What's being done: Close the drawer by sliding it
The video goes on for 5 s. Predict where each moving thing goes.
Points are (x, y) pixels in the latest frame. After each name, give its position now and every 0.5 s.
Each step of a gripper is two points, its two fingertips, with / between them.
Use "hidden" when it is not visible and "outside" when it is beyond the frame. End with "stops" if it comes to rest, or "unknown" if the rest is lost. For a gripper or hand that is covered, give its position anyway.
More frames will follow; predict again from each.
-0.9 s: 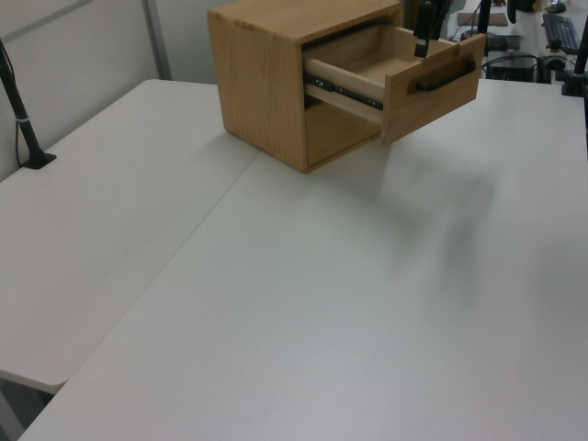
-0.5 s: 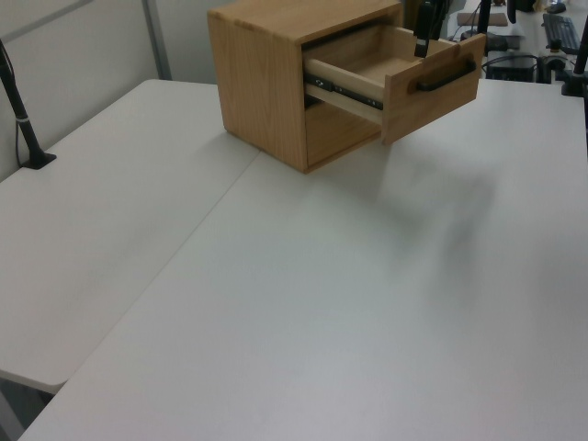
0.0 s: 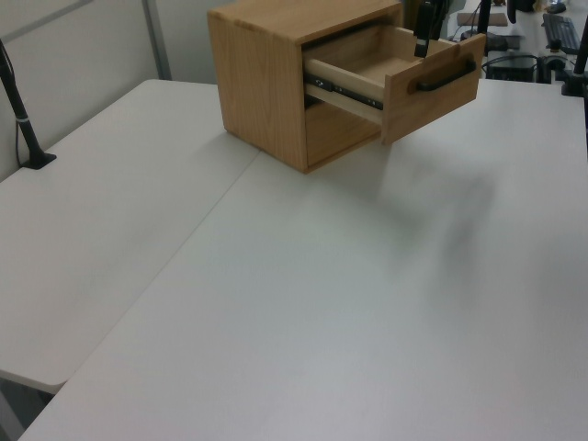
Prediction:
wooden drawer with black handle: (398, 79) (398, 79) (398, 79) (398, 79) (397, 79) (388, 76) (364, 67) (346, 59) (341, 57) stops
gripper: (432, 41)/(420, 58) (450, 46)/(451, 63) (486, 43)/(488, 57) (492, 72)/(483, 80) (463, 93)/(462, 93) (437, 88)/(437, 88) (397, 76)/(397, 76) (368, 69)/(367, 69) (355, 66)/(355, 66) (374, 67)/(372, 67) (428, 57)/(418, 62)

